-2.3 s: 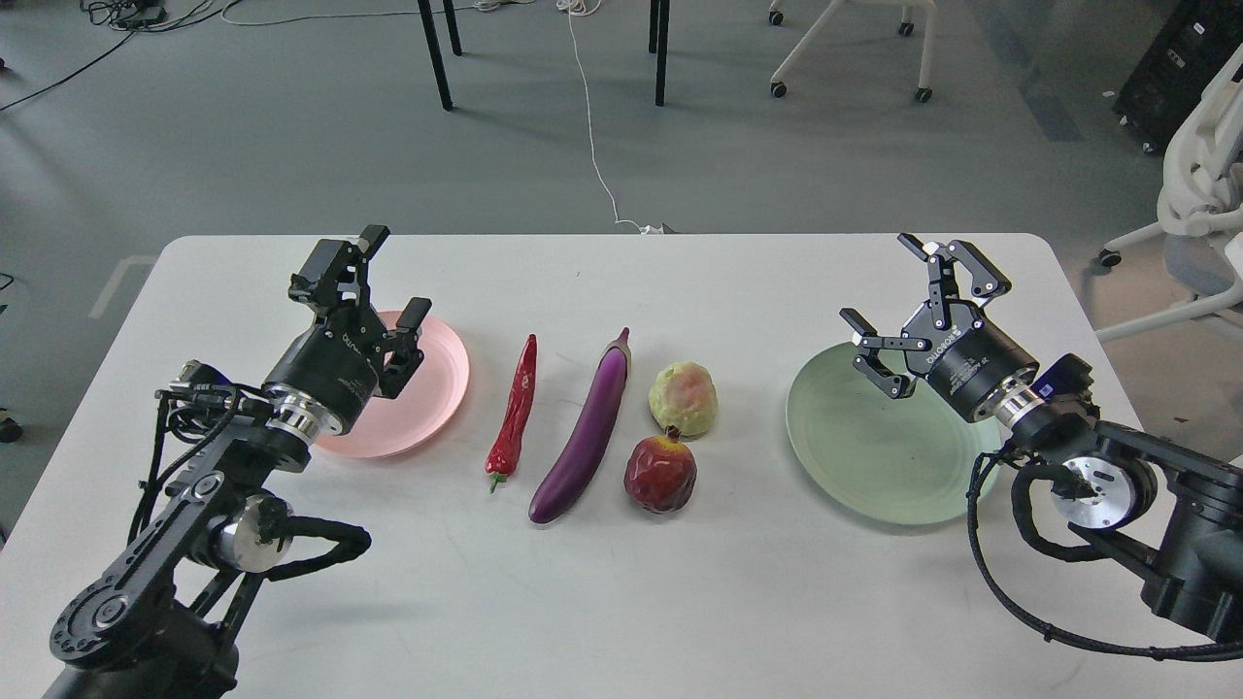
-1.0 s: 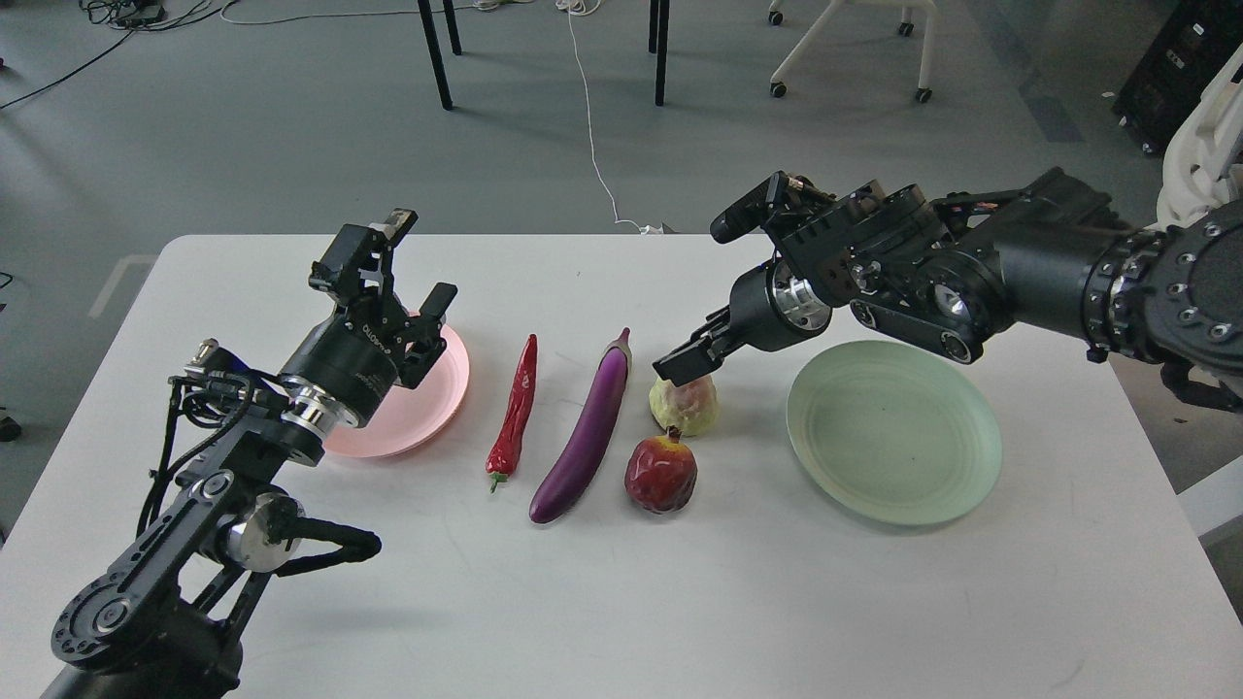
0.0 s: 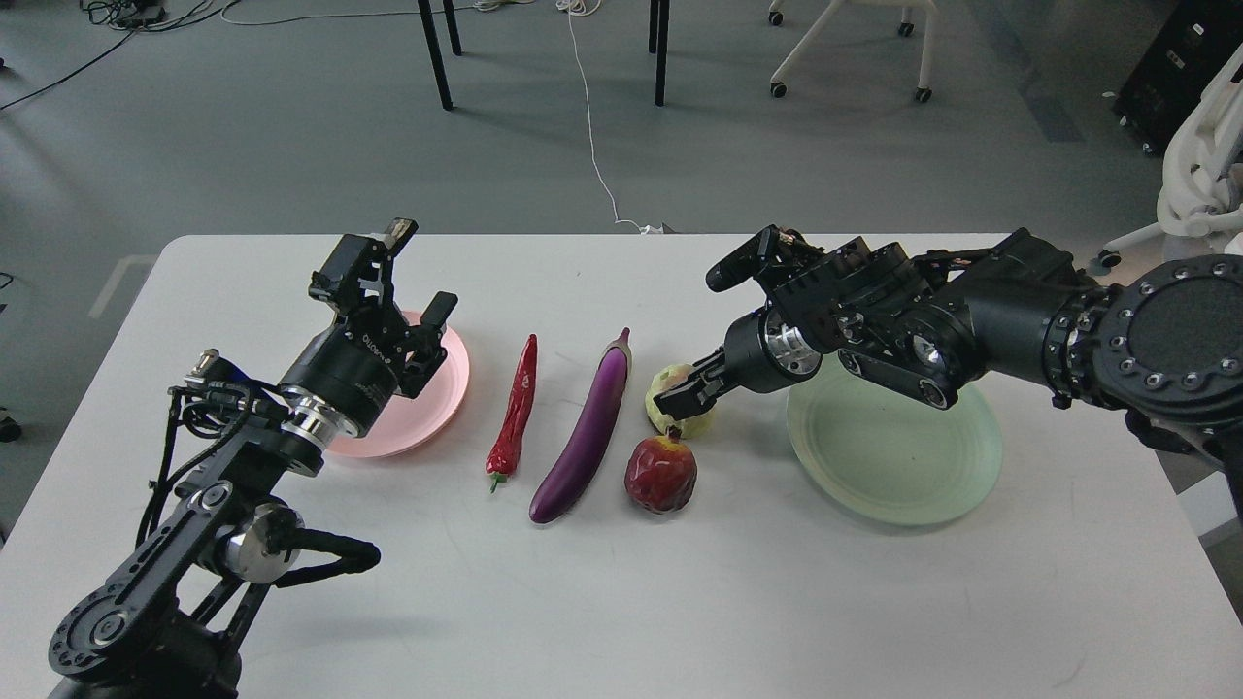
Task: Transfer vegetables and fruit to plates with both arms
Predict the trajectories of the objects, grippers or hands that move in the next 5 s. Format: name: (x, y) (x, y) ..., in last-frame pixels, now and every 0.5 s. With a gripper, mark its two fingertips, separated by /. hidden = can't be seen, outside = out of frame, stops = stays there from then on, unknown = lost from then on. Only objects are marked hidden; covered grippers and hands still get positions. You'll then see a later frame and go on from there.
yellow-green fruit with pink blush: (680, 398) (774, 387) (896, 379) hidden hidden hidden (903, 382) stops
dark red pomegranate: (660, 472) (660, 472) (660, 472) (660, 472) (660, 472) (660, 472) (709, 393) (866, 412) (892, 427) (901, 439) (899, 445)
robot's left gripper: (417, 226)/(458, 295) (418, 222)/(461, 291) (423, 219)/(466, 288) (422, 217)/(465, 286) (420, 219)/(464, 288) (420, 225)/(463, 294) (420, 226)/(462, 295) (425, 225)/(468, 294) (425, 222)/(467, 291) (451, 218)/(469, 286) (608, 377)/(550, 352)
robot's right gripper: (669, 403)/(691, 385) (776, 324)/(801, 307) (883, 380)/(921, 357) (844, 356)/(897, 320) (649, 446)/(691, 397) (639, 479)/(663, 447) (678, 422)/(696, 400) (870, 431)/(894, 402) (871, 459)/(914, 412) (792, 304)/(840, 315) (938, 181)/(885, 255)

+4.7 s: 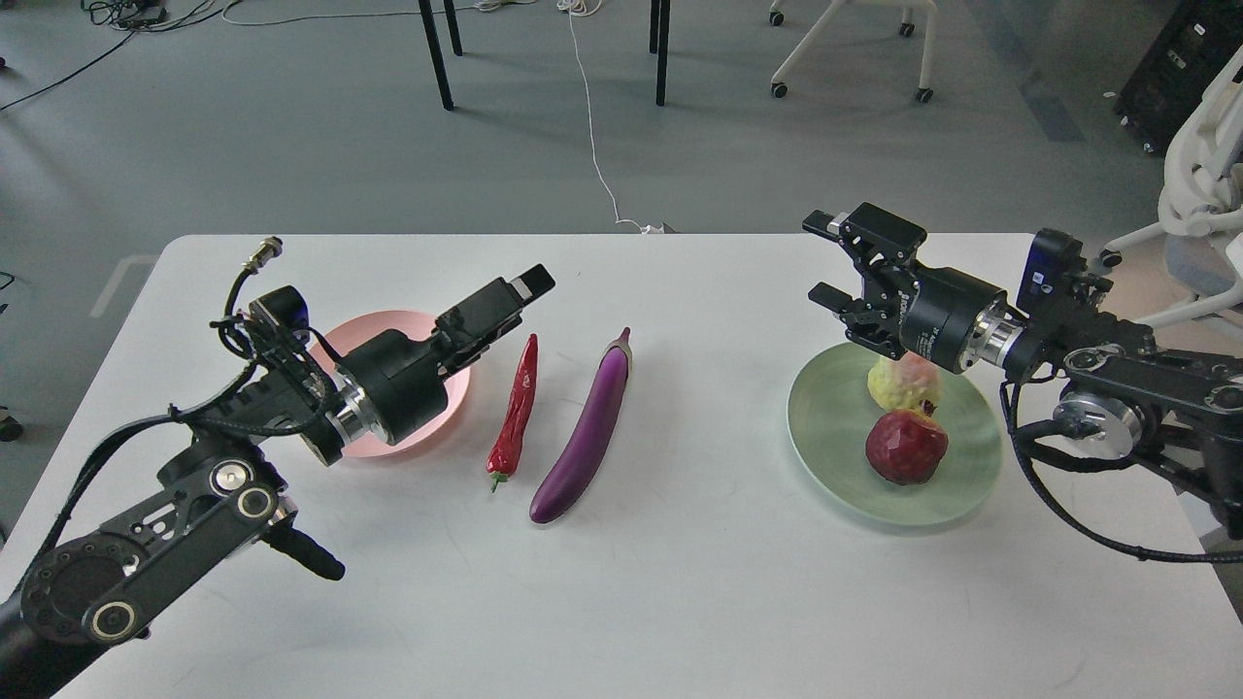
red chili pepper: (515, 412) (515, 412) (515, 412) (515, 412) (521, 398) (482, 362) (417, 370) (352, 378) stops
purple eggplant: (587, 429) (587, 429) (587, 429) (587, 429) (587, 429) (587, 429) (587, 429) (587, 429) (587, 429) (581, 426) (564, 372)
robot's left gripper: (555, 288)/(526, 324) (572, 390)/(517, 352) (549, 399)/(501, 373) (542, 400)/(508, 383) (544, 388)/(537, 385) (438, 315)/(429, 312) (383, 361)/(322, 347) (528, 332)/(467, 313) (617, 413)/(557, 389) (598, 431)/(582, 424) (583, 396)/(576, 394)
robot's right gripper: (814, 218)/(815, 286) (972, 194)/(913, 267) (972, 198)/(913, 271) (975, 195)/(915, 267) (974, 196)/(915, 269) (970, 198)/(912, 270) stops

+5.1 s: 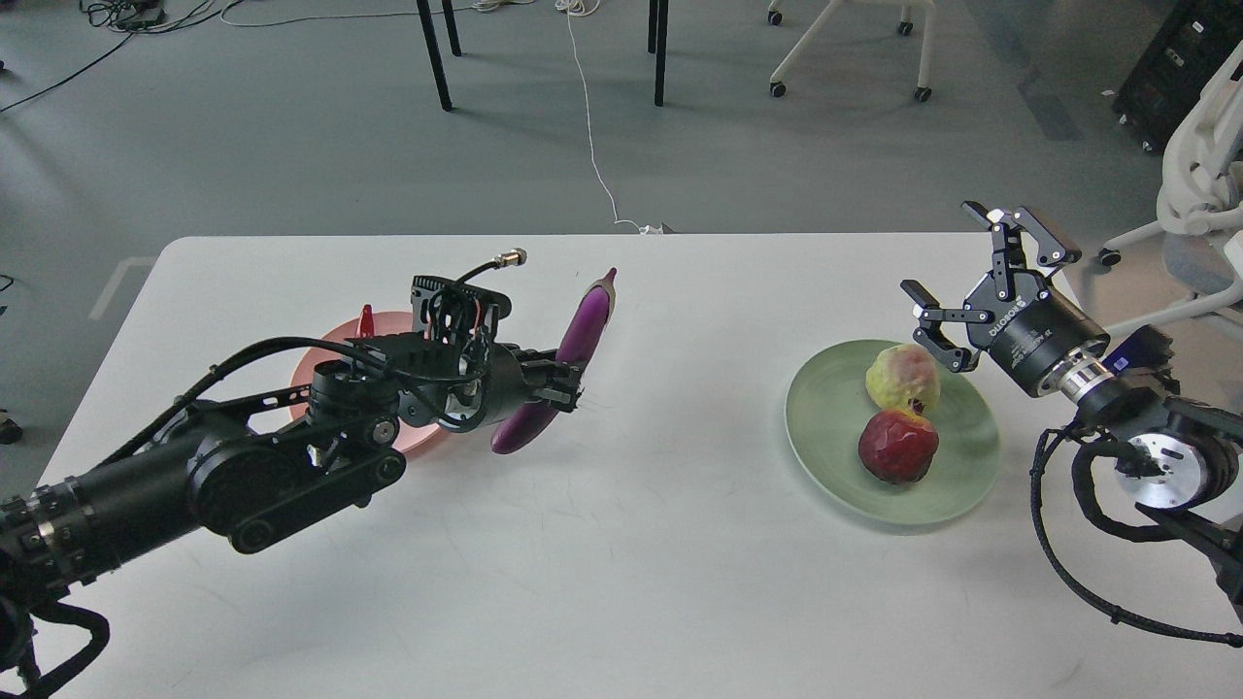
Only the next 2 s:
purple eggplant: (561, 365) (399, 367) (399, 376) (400, 385) (400, 392)
robot's left gripper: (569, 371)/(562, 369) (425, 372)/(391, 371) (441, 331)/(374, 339) (501, 187)/(488, 256) unknown

